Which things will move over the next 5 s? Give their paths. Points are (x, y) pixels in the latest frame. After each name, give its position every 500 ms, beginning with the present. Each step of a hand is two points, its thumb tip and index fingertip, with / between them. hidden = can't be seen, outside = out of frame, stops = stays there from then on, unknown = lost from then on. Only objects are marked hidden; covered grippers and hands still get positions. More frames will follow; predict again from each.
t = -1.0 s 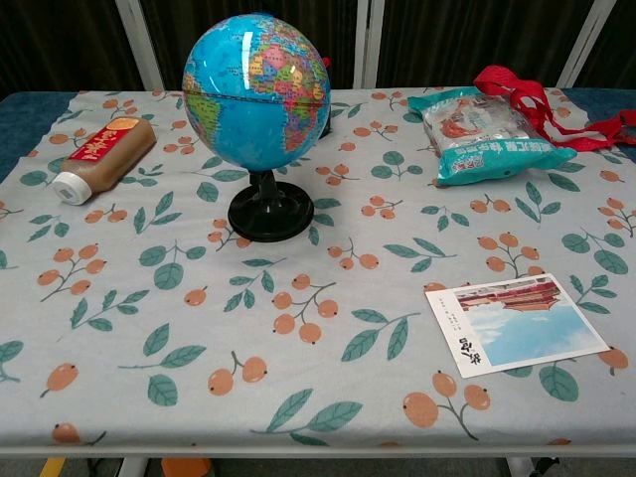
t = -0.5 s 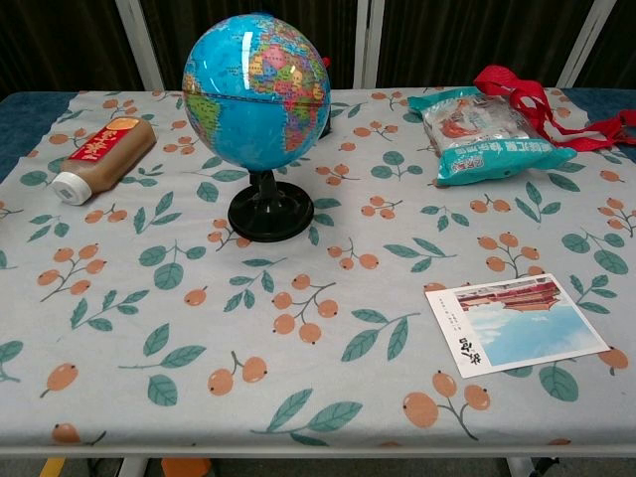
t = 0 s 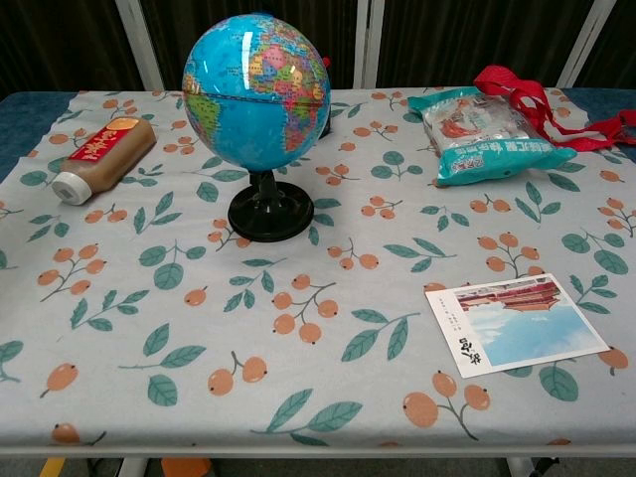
left robot hand: outside (74, 122)/(139, 0) (161, 164)/(239, 23) (172, 177)/(248, 33) (112, 176)/(165, 53) (125, 155)/(178, 21) (202, 167)/(266, 37) (172, 165)/(233, 32) (61, 140)/(104, 0) (138, 146)/(191, 5) (177, 155)/(235, 25)

